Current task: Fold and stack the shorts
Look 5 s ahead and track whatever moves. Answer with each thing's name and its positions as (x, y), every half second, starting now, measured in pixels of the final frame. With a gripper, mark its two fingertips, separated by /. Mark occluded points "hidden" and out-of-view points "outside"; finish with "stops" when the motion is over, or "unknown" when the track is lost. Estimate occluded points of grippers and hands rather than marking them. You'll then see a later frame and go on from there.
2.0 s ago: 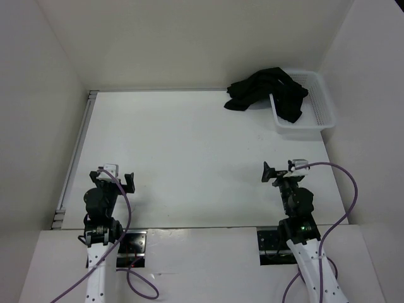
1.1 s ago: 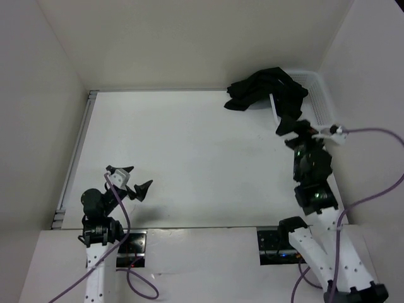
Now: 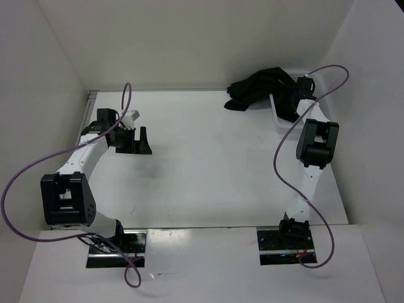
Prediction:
black shorts: (270, 91) (270, 90) (271, 83) (224, 104) (189, 159) stops
robot's left gripper: (135, 152)/(151, 152) (135, 150)/(151, 150) (134, 132)/(150, 134) (131, 124)/(148, 127) (144, 166)/(160, 169) (154, 175)/(162, 177) (159, 178)/(159, 178) (156, 171)/(156, 171) stops
robot's right gripper: (279, 103)/(294, 111) (289, 104)/(289, 104) (291, 41)/(291, 41) (216, 57)/(218, 57) (211, 131)/(222, 129) (208, 148)/(221, 147) (213, 135)/(221, 136) (214, 140)/(222, 145) (221, 132)/(228, 141) (213, 140)/(220, 149) (210, 145)/(217, 154)

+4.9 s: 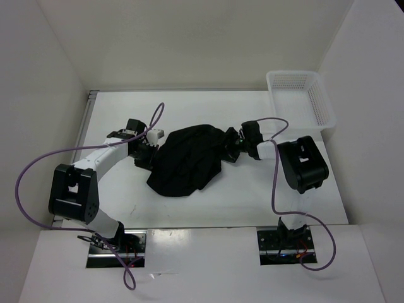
black shorts: (188, 159) (189, 158) (187, 154) (188, 100) (193, 115) (190, 136) (189, 143) (189, 143) (190, 143) (194, 145) (201, 161)
robot's left gripper: (156, 171)/(156, 171) (155, 171)/(155, 171) (153, 168)/(153, 168) (129, 88)/(129, 88) (138, 141)/(138, 141) (132, 164)/(141, 166) (126, 166)/(137, 167) (129, 172)/(139, 173) (136, 173)/(136, 173) (134, 172)/(134, 172) (134, 155)/(140, 156)
robot's right gripper: (211, 146)/(218, 156) (209, 136)/(214, 141) (209, 137)/(209, 137) (234, 68)/(234, 68) (236, 112)/(237, 112) (243, 145)/(251, 151) (224, 153)/(234, 157) (225, 157)/(235, 161) (226, 162)/(226, 162) (240, 160)/(240, 160) (246, 183)/(246, 183)

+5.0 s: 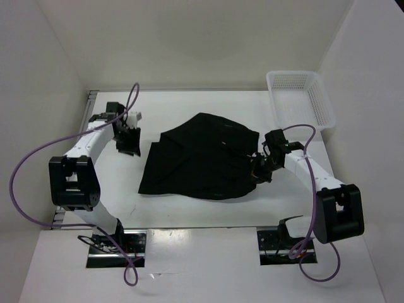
robot's left gripper: (134, 155)/(140, 155) (148, 153)/(154, 153) (153, 152)/(159, 152) (160, 151)/(160, 151) (147, 137)/(147, 137) (144, 133)/(144, 133) (143, 130)/(148, 130) (140, 157)/(148, 157) (143, 177)/(151, 177) (148, 168)/(148, 168) (143, 155)/(146, 155)
robot's right gripper: (246, 183)/(246, 183) (246, 183)/(246, 183) (247, 182)/(247, 182) (247, 182)/(247, 182) (251, 183)/(251, 183) (253, 186)/(253, 186) (251, 188)/(253, 189) (253, 178)/(262, 181) (245, 179)/(260, 185) (247, 188)/(247, 188) (243, 186)/(251, 188)

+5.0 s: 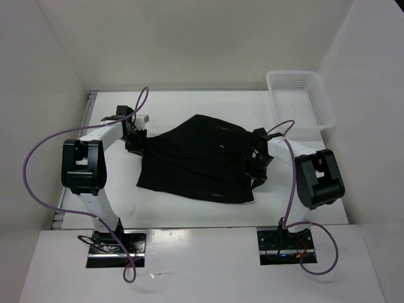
black shorts: (199, 162) (199, 162) (199, 165) (199, 170) (199, 170) (199, 170) (199, 170) (185, 165) (183, 170) stops
robot's left gripper: (143, 155)/(146, 155) (138, 160)/(142, 161) (143, 189)/(147, 190) (144, 177)/(149, 178) (157, 129)/(166, 131) (166, 136)/(174, 137) (174, 138)/(174, 138) (164, 139)/(167, 140) (163, 143)/(169, 144) (164, 133)/(172, 134) (167, 127)/(175, 128)
robot's right gripper: (243, 186)/(251, 188) (245, 167)/(246, 167) (236, 199)/(236, 199) (227, 179)/(232, 180) (244, 138)/(259, 144) (246, 144)/(262, 149) (251, 146)/(251, 146) (219, 145)/(220, 145) (227, 163)/(227, 163) (230, 161)/(230, 161) (230, 160)/(231, 160)

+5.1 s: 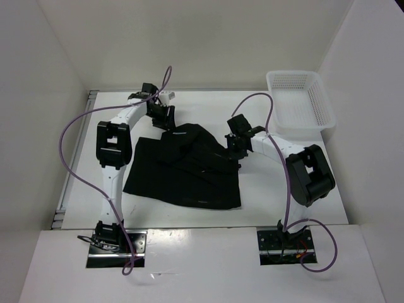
black shorts: (184, 170) (186, 167) (191, 148) (187, 158) stops
robot's left gripper: (169, 130)/(176, 131) (174, 136)/(174, 136) (160, 89)/(160, 89) (151, 160)/(154, 160) (145, 133)/(150, 133) (156, 132)/(162, 133) (163, 138)/(165, 138) (163, 136)/(163, 136) (161, 133)/(161, 133) (160, 167)/(164, 167) (155, 158)/(163, 156)
robot's right gripper: (231, 159)/(231, 159) (236, 147)/(236, 147) (240, 117)/(241, 118) (223, 162)/(233, 161) (230, 154)/(239, 156) (231, 156)/(236, 158) (228, 158)/(236, 162) (225, 162)/(235, 167) (229, 159)/(229, 159) (234, 155)/(234, 155) (236, 155)/(236, 155)

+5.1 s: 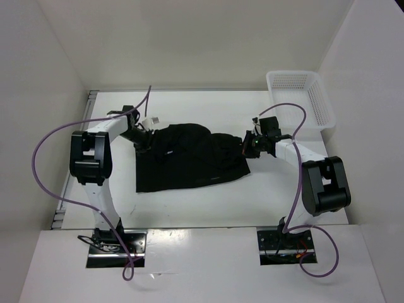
black shorts: (188, 158) (188, 158) (188, 158) (197, 148) (201, 152) (199, 156) (199, 156) (200, 155) (202, 157) stops
robot's left gripper: (156, 159)/(163, 157) (158, 151)/(164, 149) (164, 143)/(164, 143) (147, 106)/(147, 106) (147, 162)/(147, 162) (150, 167)/(150, 167) (149, 165)/(149, 165) (149, 145)/(149, 145) (152, 175)/(154, 176) (146, 170)/(152, 168) (151, 179)/(156, 178)
robot's right gripper: (236, 155)/(236, 155) (236, 155)/(236, 155) (235, 151)/(235, 151) (249, 120)/(249, 120) (244, 152)/(246, 154) (242, 155)/(248, 161) (241, 162)/(241, 162) (258, 154)/(258, 154) (261, 165)/(261, 165) stops

